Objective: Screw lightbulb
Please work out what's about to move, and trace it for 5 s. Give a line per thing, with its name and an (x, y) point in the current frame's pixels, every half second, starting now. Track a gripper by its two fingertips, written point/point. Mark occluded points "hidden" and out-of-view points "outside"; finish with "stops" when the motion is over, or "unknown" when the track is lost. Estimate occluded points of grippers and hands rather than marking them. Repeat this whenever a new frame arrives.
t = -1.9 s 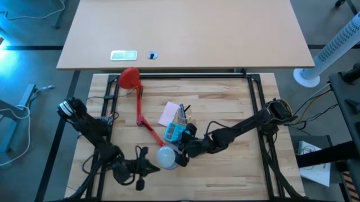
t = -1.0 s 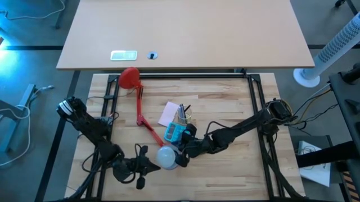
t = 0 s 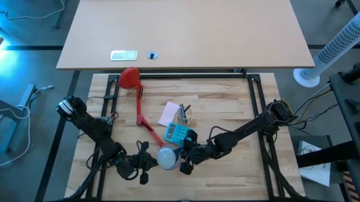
left gripper: (161, 162)/(161, 164) (160, 157)/(160, 159) (159, 150)/(159, 152) (154, 154)/(154, 155) (147, 163)/(147, 165) (149, 164)/(149, 166) (155, 162)/(155, 164) (160, 159)/(160, 161) (160, 158)/(160, 159) (158, 162)/(158, 164) (159, 165)/(159, 167)
right gripper: (173, 149)/(173, 151) (173, 151)/(173, 153) (175, 157)/(175, 159) (175, 159)/(175, 160) (175, 156)/(175, 157) (182, 151)/(182, 153) (183, 150)/(183, 151) (184, 150)/(184, 152) (187, 150)/(187, 151) (184, 150)/(184, 151) (180, 149)/(180, 151)

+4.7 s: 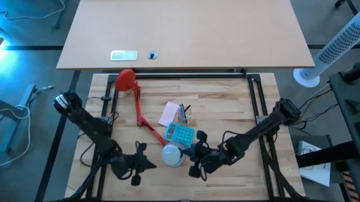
left gripper: (156, 166)/(156, 168) (160, 165)/(160, 167) (164, 164)/(164, 166) (165, 160)/(165, 162) (162, 153)/(162, 155) (160, 157)/(160, 159) (160, 162)/(160, 163) (161, 161)/(161, 163) (161, 159)/(161, 161) (162, 156)/(162, 157) (160, 157)/(160, 158)
right gripper: (181, 150)/(181, 151) (179, 149)/(179, 150) (177, 147)/(177, 149) (176, 150)/(176, 151) (177, 154)/(177, 155) (176, 148)/(176, 149) (176, 145)/(176, 146) (177, 147)/(177, 149) (179, 151)/(179, 153) (181, 159)/(181, 161) (181, 156)/(181, 157)

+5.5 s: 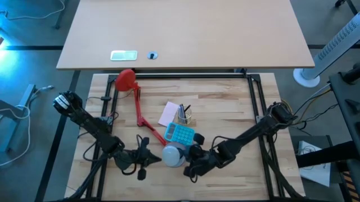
left gripper: (161, 159)/(161, 160) (163, 151)/(163, 153) (160, 159)/(160, 160) (167, 165)/(167, 166) (166, 157)/(166, 158) (164, 155)/(164, 156) (164, 153)/(164, 154) (164, 150)/(164, 151) (164, 153)/(164, 155) (166, 155)/(166, 156) (169, 153)/(169, 155)
right gripper: (181, 151)/(181, 153) (181, 161)/(181, 163) (180, 154)/(180, 156) (174, 147)/(174, 148) (177, 153)/(177, 155) (177, 153)/(177, 155) (176, 151)/(176, 153) (176, 155)/(176, 156) (175, 152)/(175, 154) stops

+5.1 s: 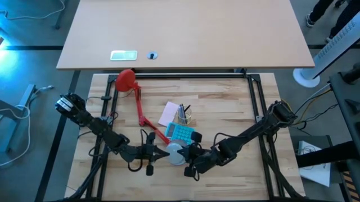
left gripper: (170, 153)/(170, 155) (171, 151)/(171, 152) (171, 150)/(171, 152) (166, 160)/(166, 161) (167, 162)/(167, 163) (168, 159)/(168, 161) (168, 153)/(168, 154) (167, 156)/(167, 157) (167, 149)/(167, 151) (164, 150)/(164, 151) (156, 160)/(156, 161)
right gripper: (177, 150)/(177, 152) (177, 153)/(177, 155) (178, 155)/(178, 157) (176, 149)/(176, 151) (176, 143)/(176, 145) (178, 146)/(178, 148) (179, 153)/(179, 154) (181, 142)/(181, 144) (182, 147)/(182, 149) (183, 150)/(183, 152) (183, 151)/(183, 152)

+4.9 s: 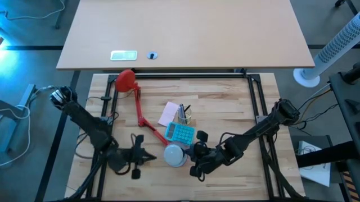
left gripper: (157, 157)/(157, 159) (158, 158)/(158, 159) (161, 151)/(161, 153) (164, 146)/(164, 148) (166, 144)/(166, 146) (166, 145)/(166, 147) (165, 143)/(165, 144) (167, 143)/(167, 145) (165, 148)/(165, 150) (164, 154)/(164, 155) (164, 149)/(164, 150)
right gripper: (183, 150)/(183, 152) (187, 155)/(186, 161) (185, 163)/(184, 168) (182, 164)/(181, 167) (180, 162)/(179, 164) (180, 170)/(180, 172) (180, 173)/(180, 174) (175, 172)/(175, 174) (177, 167)/(177, 169) (181, 160)/(181, 162) (180, 162)/(180, 164)

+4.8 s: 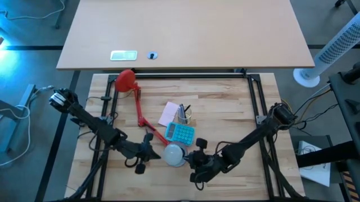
left gripper: (161, 157)/(161, 158) (165, 146)/(165, 147) (165, 148)/(165, 149) (163, 147)/(163, 148) (162, 151)/(162, 152) (162, 156)/(162, 157) (164, 149)/(164, 151) (162, 153)/(162, 154) (159, 153)/(159, 154) (160, 157)/(160, 158) (159, 159)/(159, 160)
right gripper: (183, 157)/(183, 159) (179, 164)/(179, 166) (179, 164)/(179, 166) (179, 164)/(179, 166) (180, 162)/(180, 164) (181, 160)/(181, 162) (179, 163)/(179, 164) (180, 164)/(180, 166) (181, 161)/(181, 163) (180, 159)/(180, 161) (183, 154)/(183, 156)

